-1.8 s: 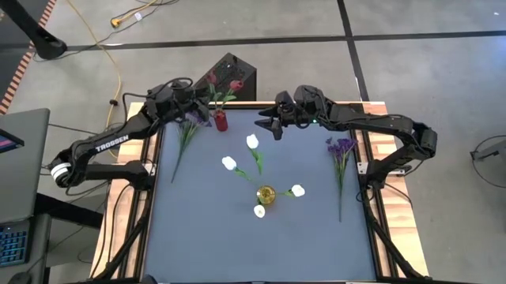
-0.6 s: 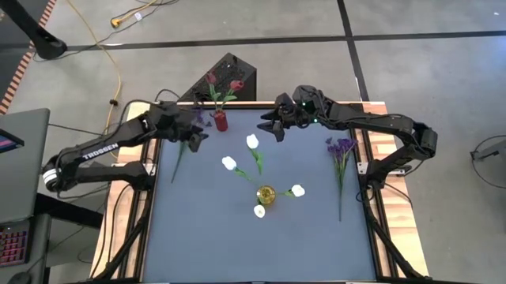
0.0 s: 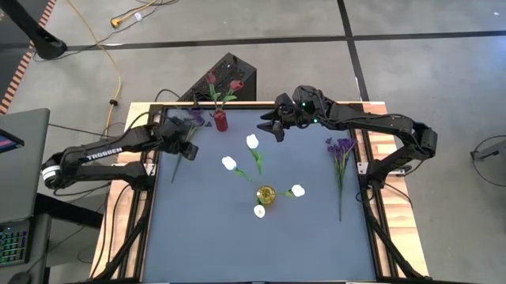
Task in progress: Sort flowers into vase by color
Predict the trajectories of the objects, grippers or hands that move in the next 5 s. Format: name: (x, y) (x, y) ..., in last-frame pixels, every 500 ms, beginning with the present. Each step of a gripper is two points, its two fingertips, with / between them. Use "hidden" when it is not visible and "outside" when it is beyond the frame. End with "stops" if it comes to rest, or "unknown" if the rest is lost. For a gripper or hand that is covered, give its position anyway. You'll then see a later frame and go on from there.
purple flower bunch: (188, 134) (188, 134) (188, 134) (188, 134) (185, 115) (181, 92) (182, 73) (200, 76) (215, 86) (227, 100) (232, 105)
robot's left gripper: (185, 145)/(192, 148) (176, 151)/(184, 153) (177, 145)/(185, 147) (179, 151)/(186, 154) (180, 154)/(182, 155) (185, 135)/(185, 135) (185, 96)/(185, 97) (203, 99)/(204, 99) (212, 103)/(212, 103) (220, 110)/(220, 110) (225, 111)/(225, 111)

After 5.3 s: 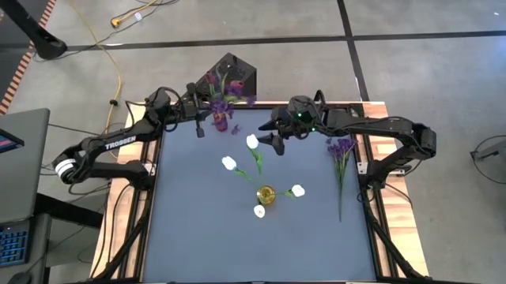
purple flower bunch: (229, 100) (232, 101) (234, 101) (234, 99) (235, 98) (235, 96) (234, 91) stops

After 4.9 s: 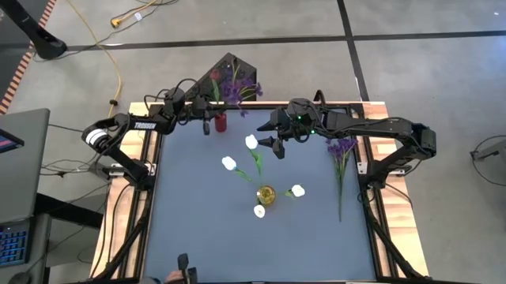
purple flower bunch: (236, 90) (232, 88) (221, 92) (217, 90) stops
robot's left gripper: (225, 109)/(225, 109) (223, 109)/(223, 109) (222, 107)/(223, 110) (219, 104)/(220, 109) (217, 107)/(218, 114) (216, 107)/(217, 113) (213, 108)/(215, 114) (208, 110)/(209, 117) (197, 121)/(198, 127) (182, 108)/(185, 115) (184, 107)/(186, 114)
robot's right gripper: (256, 143)/(258, 131) (256, 142)/(258, 130) (256, 142)/(258, 130) (256, 142)/(258, 130) (256, 142)/(258, 130) (256, 142)/(258, 130) (256, 140)/(259, 128) (258, 136)/(262, 126) (272, 136)/(280, 132) (295, 149)/(307, 146) (323, 178)/(336, 174)

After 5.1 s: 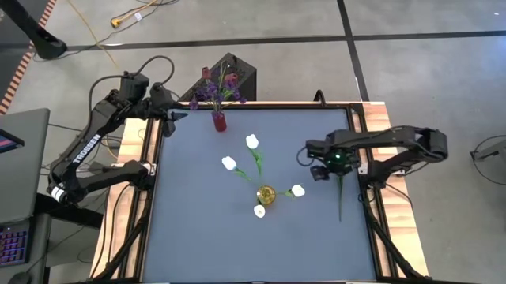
purple flower bunch: (341, 164) (341, 165) (337, 167) (311, 130) (281, 66) (277, 63) (269, 71) (262, 78) (258, 81) (254, 84) (247, 87)
robot's left gripper: (184, 107)/(187, 114) (185, 106)/(188, 113) (186, 107)/(188, 113) (185, 109)/(188, 115) (184, 120)/(187, 123) (188, 124)/(192, 127) (200, 120)/(203, 125) (206, 116)/(211, 125) (213, 112)/(220, 121) stops
robot's right gripper: (328, 180)/(341, 176) (331, 176)/(344, 175) (334, 176)/(344, 175) (310, 143)/(312, 143) (278, 84)/(279, 83) (262, 79)/(262, 79) (251, 86)/(252, 85) (245, 91)/(245, 91) (243, 94)/(243, 93) (239, 95)/(239, 94) (236, 99)/(236, 98)

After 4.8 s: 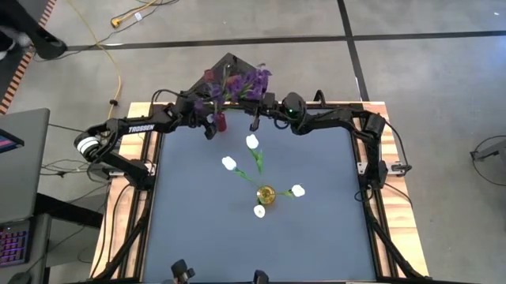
purple flower bunch: (217, 95) (218, 96) (220, 98) (220, 98) (219, 98) (218, 98) (227, 91) (235, 86) (249, 111) (253, 125) (253, 126)
purple flower bunch: (249, 85) (245, 89) (236, 90) (233, 90) (230, 90) (229, 88) (233, 86) (239, 85) (251, 111) (255, 124) (255, 125)
red vase: (220, 121) (220, 121) (220, 121) (220, 121) (220, 121) (220, 121) (216, 119) (213, 118) (217, 133) (210, 145) (207, 147)
red tulip: (211, 85) (212, 85) (210, 86) (210, 86) (210, 85) (210, 85) (215, 80) (224, 79) (243, 108) (249, 121) (249, 122)
red tulip: (229, 88) (228, 88) (226, 87) (225, 87) (224, 86) (222, 84) (225, 79) (231, 79) (247, 109) (252, 123) (252, 124)
robot's left gripper: (217, 112)/(222, 123) (216, 113)/(222, 123) (216, 114)/(221, 122) (215, 114)/(220, 122) (215, 113)/(220, 122) (215, 113)/(220, 121) (214, 112)/(220, 121) (211, 105)/(217, 115) (215, 137)/(217, 141) (212, 138)/(215, 146) (213, 134)/(217, 145)
robot's right gripper: (236, 99)/(236, 98) (234, 103)/(234, 102) (227, 103)/(227, 102) (221, 104)/(222, 104) (220, 108)/(220, 107) (219, 108)/(220, 104) (227, 115)/(230, 103) (235, 111)/(237, 98) (239, 129)/(240, 116) stops

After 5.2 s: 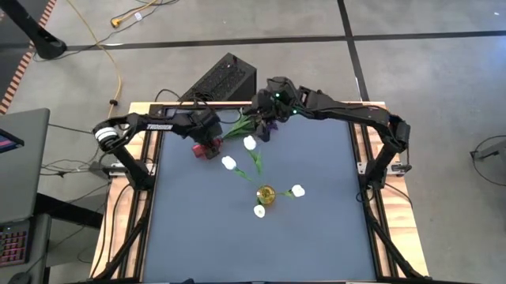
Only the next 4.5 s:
purple flower bunch: (253, 126) (254, 125) (258, 96) (249, 87) (236, 84) (224, 80) (226, 82) (228, 83) (229, 84) (232, 80)
purple flower bunch: (255, 125) (256, 124) (261, 94) (253, 85) (242, 80) (232, 75) (233, 75) (235, 74) (235, 75) (236, 71)
red vase: (206, 147) (208, 145) (218, 129) (219, 127) (218, 127) (217, 128) (218, 128) (219, 129) (221, 130) (227, 120)
red tulip: (249, 122) (250, 121) (254, 95) (244, 87) (231, 83) (217, 79) (217, 77) stops
red tulip: (252, 124) (253, 122) (258, 96) (251, 88) (240, 84) (229, 80) (229, 79) (229, 77) (229, 77) (229, 73)
robot's left gripper: (211, 140)/(216, 150) (215, 139)/(218, 147) (227, 122)/(231, 130) (220, 107)/(224, 114) (220, 112)/(225, 119) (222, 115)/(226, 122) (223, 117)/(228, 124) (225, 117)/(229, 125) (224, 116)/(229, 124) (211, 123)/(218, 133)
robot's right gripper: (242, 129)/(244, 115) (246, 127)/(248, 114) (257, 117)/(259, 104) (258, 119)/(259, 106) (227, 114)/(229, 106) (218, 118)/(220, 109) (216, 119)/(221, 109) (216, 119)/(221, 110) (218, 118)/(220, 112) (221, 113)/(223, 106)

